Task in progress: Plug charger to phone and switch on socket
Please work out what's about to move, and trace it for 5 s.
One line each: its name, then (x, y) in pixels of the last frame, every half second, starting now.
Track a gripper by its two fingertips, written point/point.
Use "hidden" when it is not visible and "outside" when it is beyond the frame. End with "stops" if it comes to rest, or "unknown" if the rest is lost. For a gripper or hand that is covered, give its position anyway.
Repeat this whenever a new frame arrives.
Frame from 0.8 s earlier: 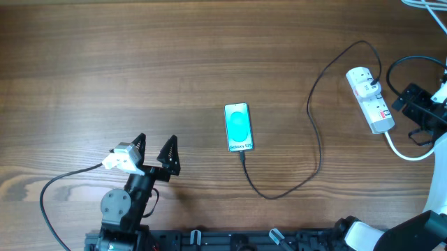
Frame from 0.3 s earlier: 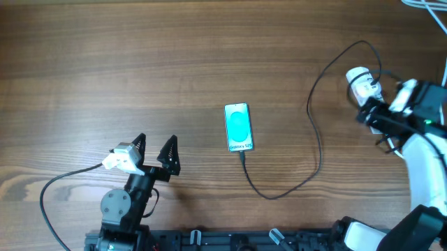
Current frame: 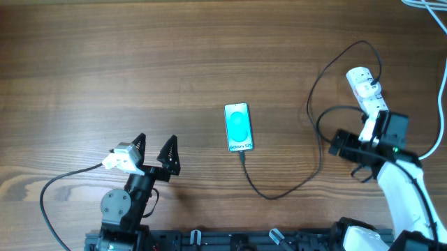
robot's right gripper: (333, 143)/(364, 155) (332, 160)/(364, 172) (333, 118)/(364, 126) (317, 130)/(349, 128) (311, 148)/(343, 146) (318, 136)/(352, 134) (313, 133)/(349, 125) (307, 136)/(344, 124) stops

